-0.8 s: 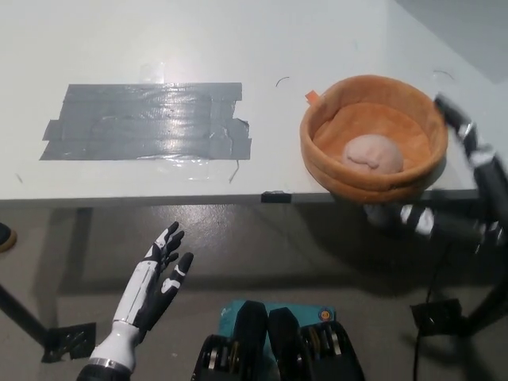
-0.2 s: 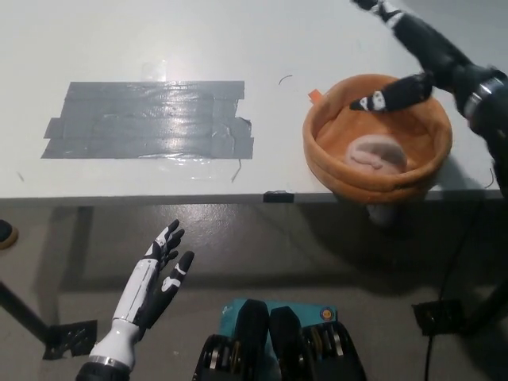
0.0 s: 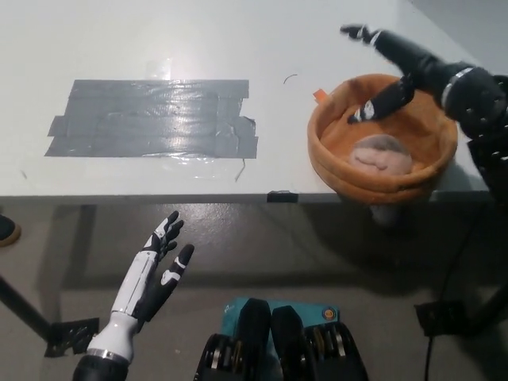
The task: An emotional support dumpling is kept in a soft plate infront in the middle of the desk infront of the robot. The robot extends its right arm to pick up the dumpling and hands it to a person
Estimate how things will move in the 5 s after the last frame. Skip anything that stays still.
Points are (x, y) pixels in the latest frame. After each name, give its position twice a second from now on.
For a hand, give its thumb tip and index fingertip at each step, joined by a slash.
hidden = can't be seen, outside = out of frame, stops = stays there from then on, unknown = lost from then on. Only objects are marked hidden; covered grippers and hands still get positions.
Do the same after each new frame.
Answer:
pale pink plush dumpling: (380, 156) (377, 156) (379, 160) (384, 158) (394, 158) (402, 151) (389, 129) (375, 97) (357, 51) (299, 39) (272, 84)
soft orange plush plate: (383, 138) (379, 138) (379, 138) (380, 139) (386, 141) (393, 144) stops
left robot hand: (190, 245)/(177, 212) (194, 246)/(175, 210) (195, 246)/(175, 210) (191, 240)/(174, 205) (186, 230)/(173, 197) (180, 223)/(171, 191) (179, 227)/(169, 194) (180, 233)/(169, 200) (182, 240)/(169, 207) (185, 241)/(173, 208) (188, 241)/(174, 207)
right robot hand: (348, 121)/(341, 29) (348, 167)/(340, 98) (351, 174)/(347, 115) (355, 171)/(355, 128) (367, 171)/(367, 131) (377, 155)/(373, 117) (366, 117)/(364, 86) (359, 72)/(362, 43) (346, 20)/(361, 0) (282, 9)/(300, 0) (261, 51)/(267, 24)
human hand: outside outside outside outside outside outside outside (265, 63)/(298, 86) (224, 123)/(265, 172) (222, 131)/(261, 178) (223, 120)/(268, 173)

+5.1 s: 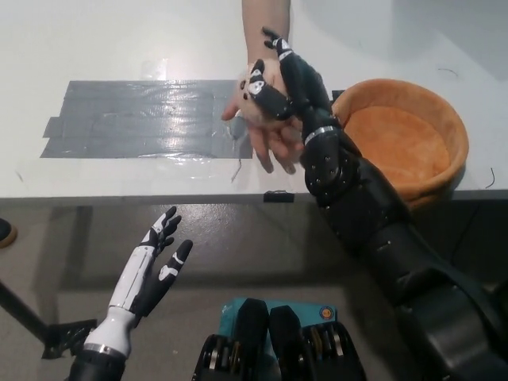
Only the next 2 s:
pale pink plush dumpling: (268, 94) (256, 98) hidden hidden hidden
right robot hand: (260, 60)/(263, 29) (229, 103)/(255, 37) (219, 30)/(284, 8) (251, 73)/(324, 0) (291, 221)/(340, 129)
human hand: (223, 118)/(270, 172) (220, 96)/(247, 148) outside outside outside

